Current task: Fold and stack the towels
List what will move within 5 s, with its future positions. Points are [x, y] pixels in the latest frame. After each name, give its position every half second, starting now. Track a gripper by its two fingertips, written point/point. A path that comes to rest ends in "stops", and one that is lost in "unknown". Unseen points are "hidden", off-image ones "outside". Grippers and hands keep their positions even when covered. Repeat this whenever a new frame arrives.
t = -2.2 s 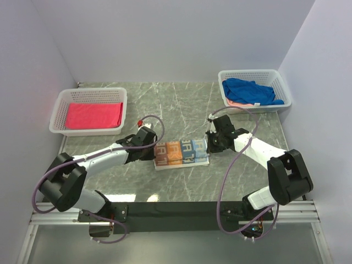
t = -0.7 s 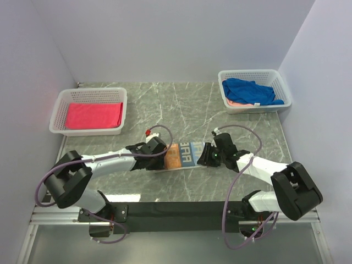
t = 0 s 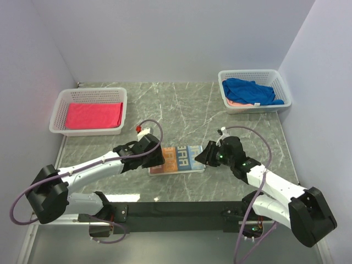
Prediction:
patterned lettered towel: [177, 160] [179, 157] [179, 157] [178, 157] [177, 157] [178, 157] [176, 157] [173, 158] [167, 149] [155, 132] [138, 116]
robot's left gripper: [154, 163]/[164, 161] [153, 167]/[161, 164] [146, 155]/[162, 148] [113, 148]/[128, 138] [112, 152]/[128, 143] [118, 152]/[132, 143] [139, 160]/[152, 151] [148, 163]/[157, 153] [150, 158]/[150, 158] [147, 125]/[147, 125] [124, 94]/[124, 94]
robot's right gripper: [195, 159]/[198, 159] [198, 161]/[201, 164] [192, 151]/[202, 151] [155, 173]/[163, 164] [151, 175]/[156, 167] [154, 170]/[154, 170] [153, 163]/[153, 163] [150, 164]/[150, 164] [150, 165]/[151, 164] [160, 167]/[174, 155] [175, 171]/[189, 159]

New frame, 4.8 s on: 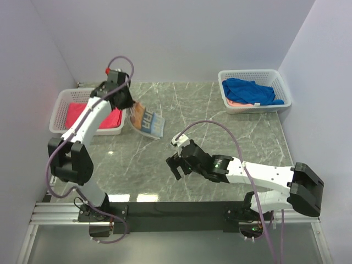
patterned lettered towel: [146, 121] [123, 106] [110, 103] [105, 107] [102, 113] [97, 114] stops
blue towel: [249, 91] [249, 91] [249, 91] [249, 91] [249, 91] [249, 91] [249, 91] [249, 91] [249, 92] [249, 88] [229, 69]
robot's left gripper: [132, 106]/[132, 106] [105, 88]/[106, 88] [87, 92]/[87, 92] [88, 97]/[88, 97] [84, 101]/[85, 101] [67, 106]/[83, 107] [88, 98]/[107, 94] [122, 136]/[139, 134] stops
robot's right gripper: [172, 169]/[186, 157] [177, 172]/[190, 159] [175, 172]/[188, 158] [176, 172]/[187, 158] [176, 172]/[188, 158] [178, 168]/[190, 155] [216, 105]/[234, 105] [230, 89]/[245, 91] [228, 87]/[237, 87] [239, 78]/[239, 78] [242, 18]/[242, 18]

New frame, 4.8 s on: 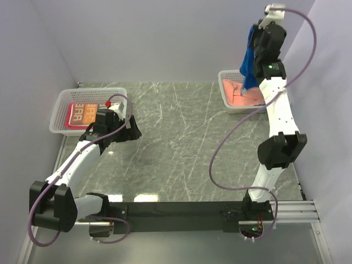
blue towel: [254, 60] [181, 87] [172, 146] [172, 147] [173, 147] [173, 152] [174, 162] [172, 163] [171, 163] [171, 163] [173, 155]
robot's left gripper: [124, 136]/[141, 134] [122, 133]/[139, 131] [120, 129]/[137, 127] [142, 141]/[158, 138] [149, 142]/[163, 140] [149, 149]/[150, 149] [137, 176]/[149, 171] [152, 136]/[164, 136] [158, 137]/[166, 138] [164, 136]/[170, 137] [166, 136]/[166, 136]
robot's right gripper: [256, 32]/[256, 32] [192, 58]/[192, 58] [179, 185]/[185, 175] [189, 157]/[198, 154] [189, 161]/[196, 159] [205, 148]/[205, 148] [209, 147]/[209, 147] [211, 150]/[211, 150] stops

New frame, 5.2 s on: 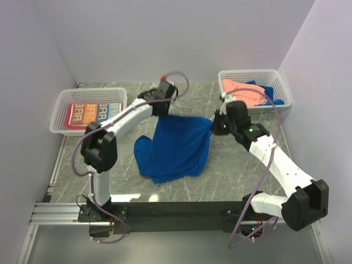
blue towel: [175, 148] [172, 85] [180, 90] [184, 129] [180, 128] [178, 124] [177, 129] [177, 137] [177, 140] stops
robot's left gripper: [161, 114]/[161, 114] [133, 41]/[133, 41] [120, 54]/[120, 54] [125, 69]/[125, 69] [145, 77]/[145, 77] [146, 73]/[146, 73] [147, 90]/[147, 90] [145, 106]/[145, 106] [143, 120]/[143, 120] [142, 122]/[142, 122] [147, 150]/[148, 150]
robot's right gripper: [211, 128]/[211, 128] [225, 64]/[225, 64] [243, 70]/[243, 70] [237, 80]/[237, 80] [209, 83]/[209, 83] [205, 81]/[205, 81] [206, 96]/[206, 96] [206, 114]/[206, 114] [207, 128]/[207, 128] [208, 131]/[208, 131] [200, 160]/[206, 159]

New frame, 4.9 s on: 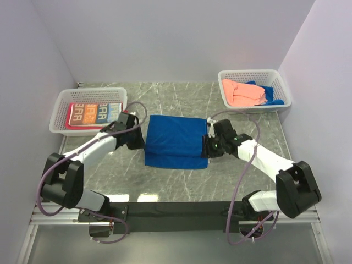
robot's left gripper: [146, 147]/[146, 147] [132, 155]/[148, 150] [130, 159]/[145, 153] [131, 159]/[146, 154] [132, 160]/[146, 154] [134, 162]/[145, 157] [139, 162]/[148, 157] [141, 161]/[150, 156] [142, 161]/[151, 157] [143, 163]/[151, 158] [147, 161]/[148, 161]
robot's right gripper: [201, 157]/[206, 156] [198, 155]/[206, 155] [198, 145]/[203, 144] [200, 146]/[200, 146] [204, 167]/[205, 167] [205, 165]/[210, 166] [202, 169]/[210, 173] [200, 169]/[205, 173] [200, 169]/[203, 171] stops

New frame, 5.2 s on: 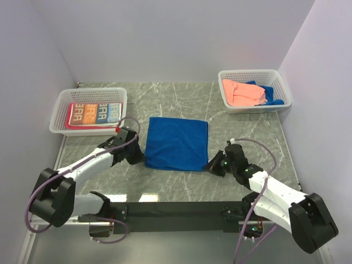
blue towel: [177, 145] [177, 140] [177, 127] [177, 126] [177, 136] [177, 141] [178, 144] [178, 148] [178, 148] stops
robot's left gripper: [146, 159]/[146, 159] [147, 107]/[147, 107] [149, 75]/[149, 75] [150, 76]/[150, 76] [148, 105]/[148, 105] [145, 132]/[145, 132] [143, 155]/[143, 155] [143, 164]/[143, 164] [143, 152]/[143, 152] [143, 160]/[143, 160] [145, 172]/[145, 172]
robot's right gripper: [203, 167]/[203, 167] [207, 119]/[207, 119] [209, 80]/[209, 80] [207, 81]/[207, 81] [210, 108]/[210, 108] [211, 136]/[211, 136] [209, 160]/[209, 160] [209, 168]/[209, 168] [211, 157]/[211, 157] [212, 163]/[212, 163] [212, 173]/[212, 173]

